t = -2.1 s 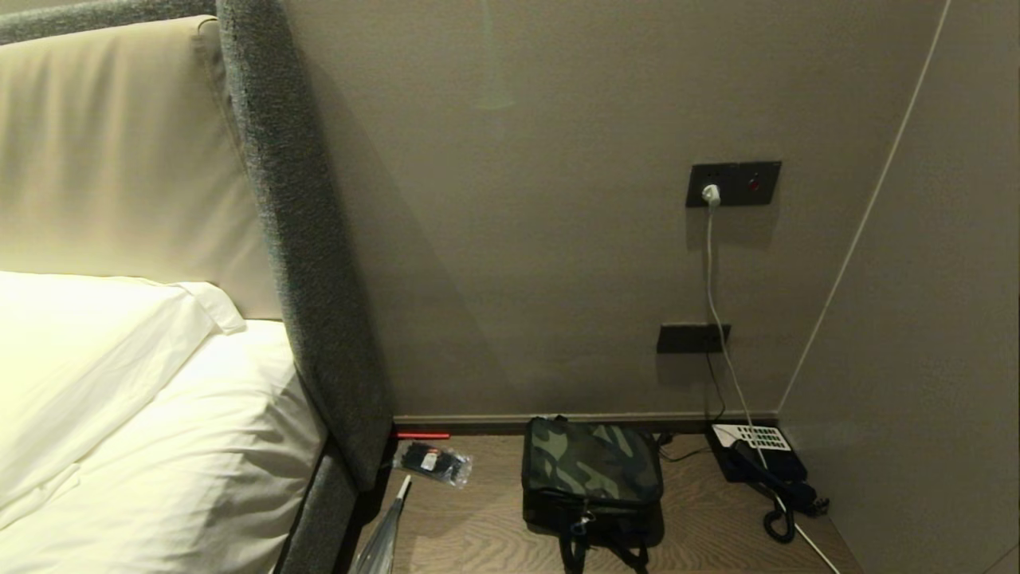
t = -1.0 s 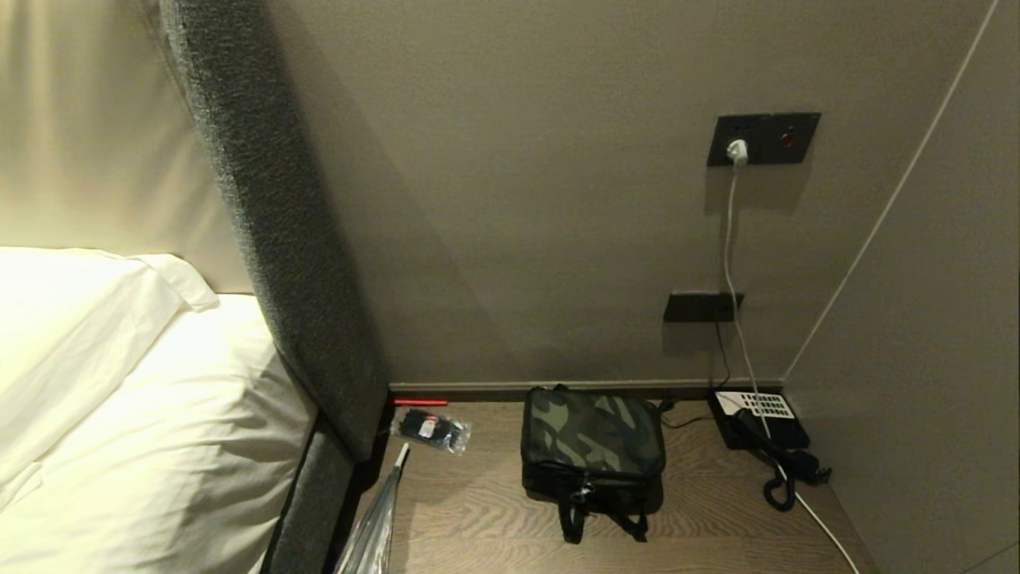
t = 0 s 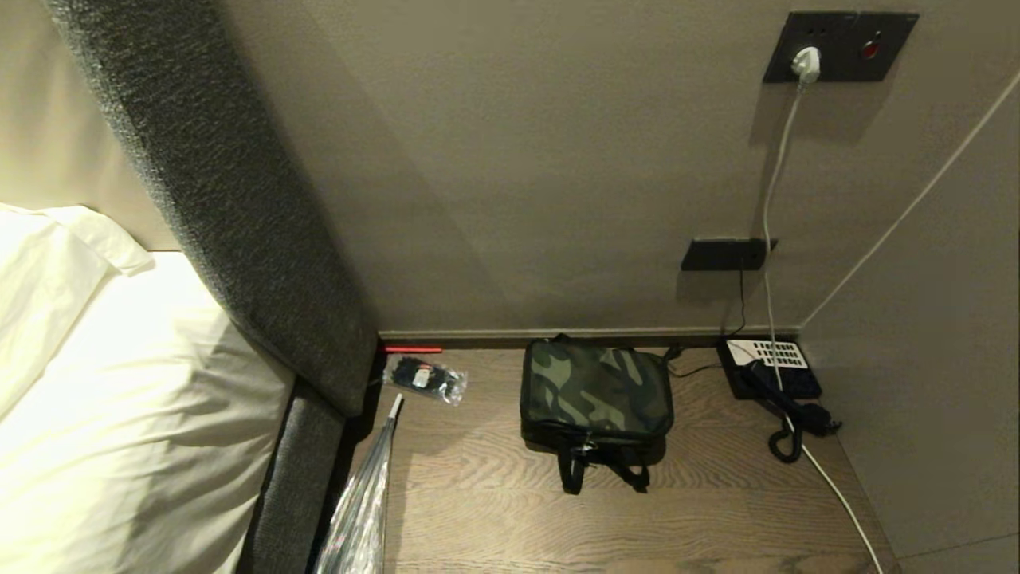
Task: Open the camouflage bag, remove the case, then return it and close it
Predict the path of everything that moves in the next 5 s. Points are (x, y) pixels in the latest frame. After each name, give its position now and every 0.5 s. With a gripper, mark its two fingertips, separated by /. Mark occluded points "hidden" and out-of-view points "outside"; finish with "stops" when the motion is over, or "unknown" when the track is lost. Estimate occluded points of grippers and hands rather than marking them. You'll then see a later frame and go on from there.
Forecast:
camouflage bag: (596, 400) (599, 378) (602, 356) (606, 341) (610, 354) stops
robot's right gripper: outside outside outside outside outside outside outside outside (810, 405)/(811, 405) (668, 410)/(674, 408) (613, 439)/(648, 425)

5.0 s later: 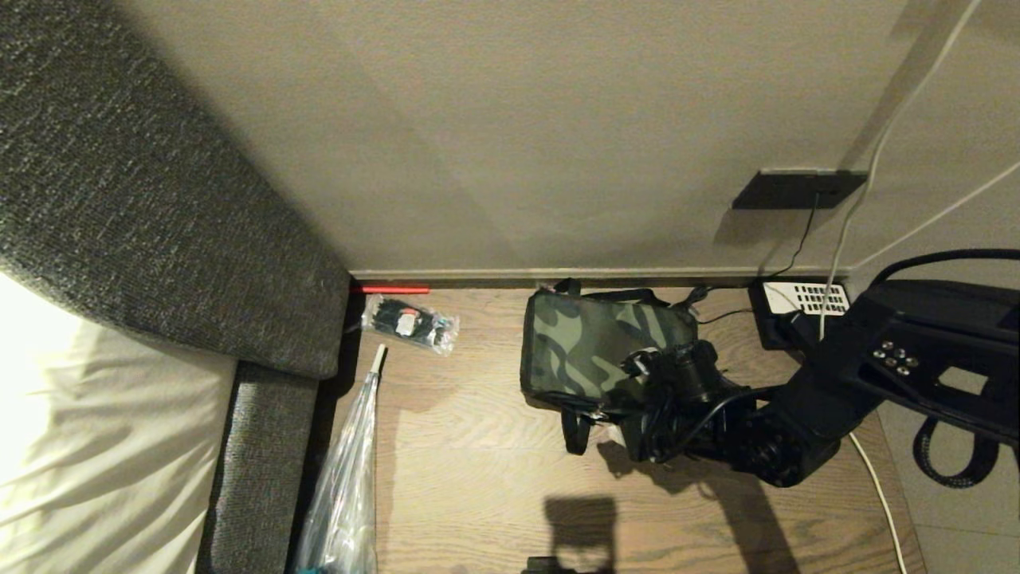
camouflage bag: (610, 354) (610, 354) (610, 354) (610, 354) (610, 354) (612, 346) (614, 334) stops
robot's right gripper: (613, 439)/(648, 425) (589, 433)/(636, 417) (574, 434)/(625, 423) (576, 437)/(629, 426) (576, 432)/(630, 421) (574, 430)/(629, 419) (571, 423)/(626, 412) (566, 408)/(621, 399) (567, 417)/(621, 408) (576, 411)/(616, 405) (595, 400)/(596, 399)

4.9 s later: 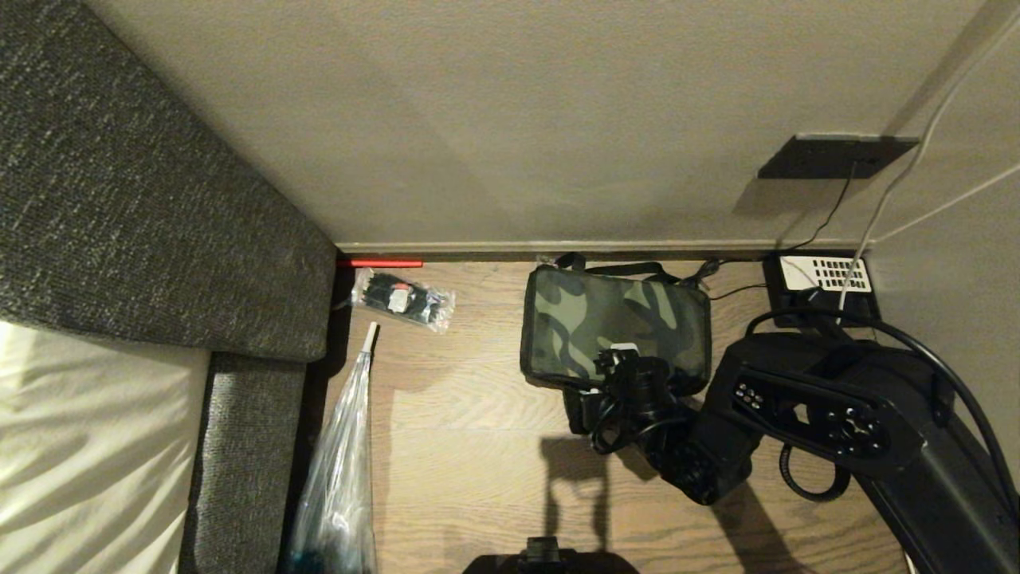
robot's right gripper: (594, 399)/(596, 399) (602, 407)/(604, 407) (628, 408)/(630, 408) (658, 411)/(660, 411) (685, 421)/(686, 420) (706, 408)/(708, 408) (718, 397)/(720, 397) (724, 385)/(726, 384) (732, 388)/(734, 388) (724, 402)/(726, 401) (728, 391)/(730, 390)

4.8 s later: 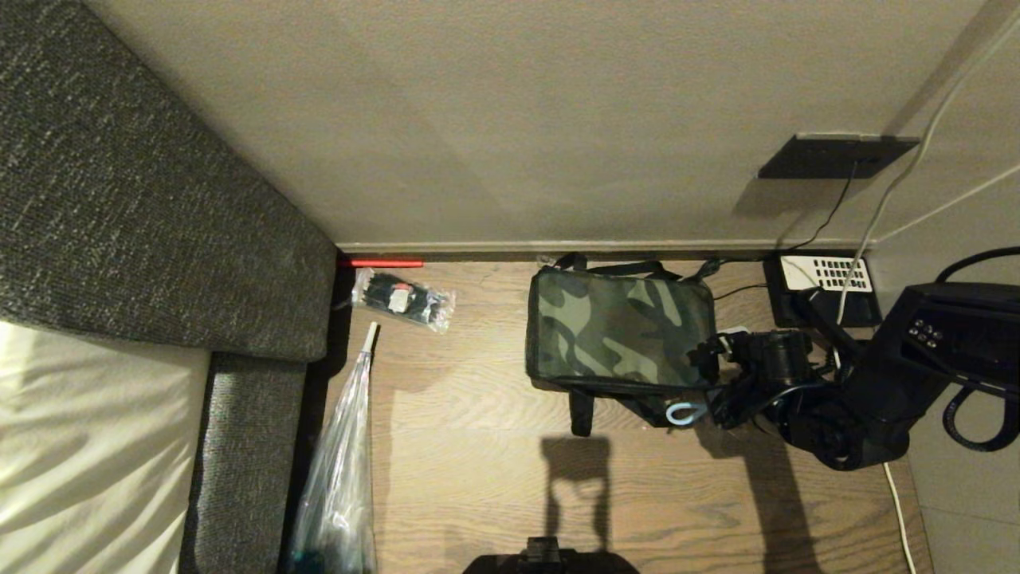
robot's right gripper: (723, 397)/(725, 396) (737, 378)/(739, 378) (735, 360)/(736, 359) (729, 372)/(740, 369) (708, 385)/(748, 373) (710, 391)/(757, 374) (743, 428)/(790, 400) (743, 436)/(775, 391) (733, 426)/(762, 384) (722, 425)/(740, 375) (707, 401)/(723, 352)

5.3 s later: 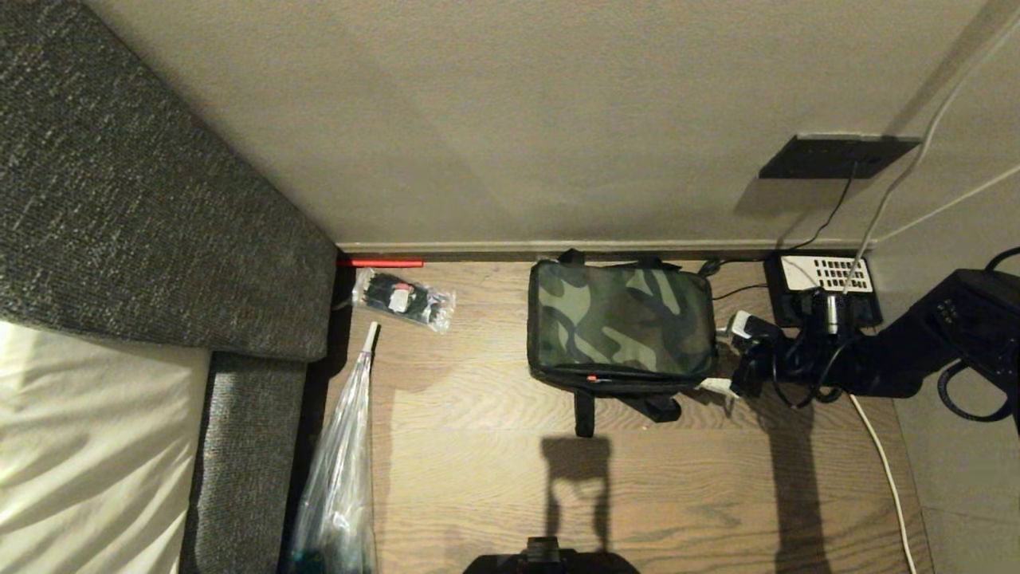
robot's right gripper: (700, 385)/(717, 337) (700, 381)/(716, 332) (702, 391)/(714, 340) (702, 387)/(713, 335) (702, 384)/(714, 334) (706, 370)/(711, 349) (713, 352)/(714, 350) (721, 337)/(721, 336) (729, 328)/(730, 327) (733, 327)/(734, 326) (733, 313)/(733, 312)

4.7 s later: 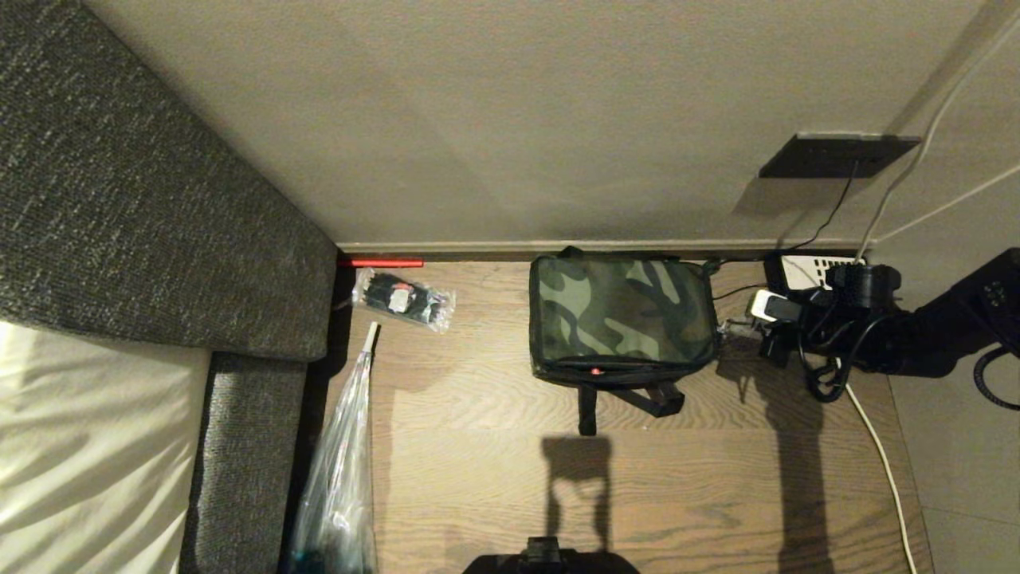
robot's right gripper: (733, 326)/(733, 325) (733, 308)/(733, 307) (729, 306)/(729, 305) (728, 309)/(728, 308) (725, 304)/(726, 303) (726, 290)/(727, 289) (721, 283)/(722, 283) (719, 271)/(720, 270) (719, 262)/(720, 261) (716, 256)/(717, 255) (708, 257)/(711, 254)

